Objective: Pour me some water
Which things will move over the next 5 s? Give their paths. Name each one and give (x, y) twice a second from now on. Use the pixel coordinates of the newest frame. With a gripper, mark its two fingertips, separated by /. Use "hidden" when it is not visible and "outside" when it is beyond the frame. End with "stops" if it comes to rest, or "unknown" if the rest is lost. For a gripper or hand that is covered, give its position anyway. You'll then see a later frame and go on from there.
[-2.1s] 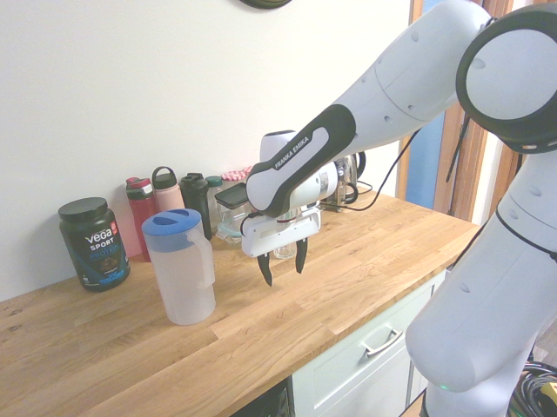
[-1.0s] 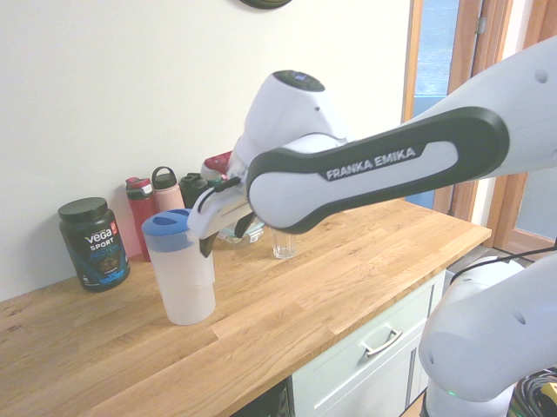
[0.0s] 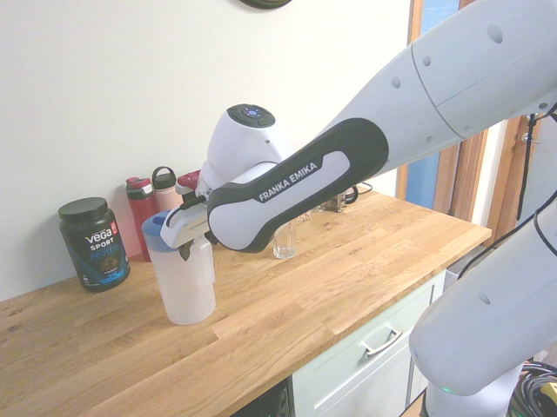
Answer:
translucent pitcher with blue lid: (181, 267) (180, 265) (189, 258) (205, 250) (245, 234) (298, 216) (351, 197) (345, 190) (333, 189) (330, 189) (331, 195)
robot gripper: (185, 261)/(215, 244) (189, 259)/(205, 250) (202, 251)/(211, 246) (220, 241)/(228, 237) (262, 222)/(269, 218) (317, 197)/(322, 194) (371, 173)/(375, 170) (362, 166)/(366, 164) (342, 168)/(346, 165) (332, 170)/(336, 168) (327, 176)/(330, 173)

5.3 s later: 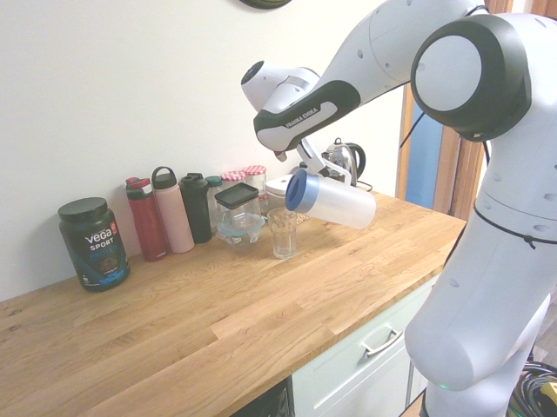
translucent pitcher with blue lid: (331, 198) (333, 188) (337, 181) (350, 189) (359, 191) (344, 194) (275, 214) (209, 237) (187, 254) (185, 259) (187, 260)
robot gripper: (324, 179)/(327, 176) (338, 166)/(342, 163) (352, 158)/(356, 156) (369, 171)/(374, 167) (379, 177)/(385, 174) (366, 182)/(372, 178) (301, 204)/(308, 200) (232, 227)/(240, 222) (206, 244)/(213, 240) (201, 252)/(215, 244) (201, 257)/(222, 243)

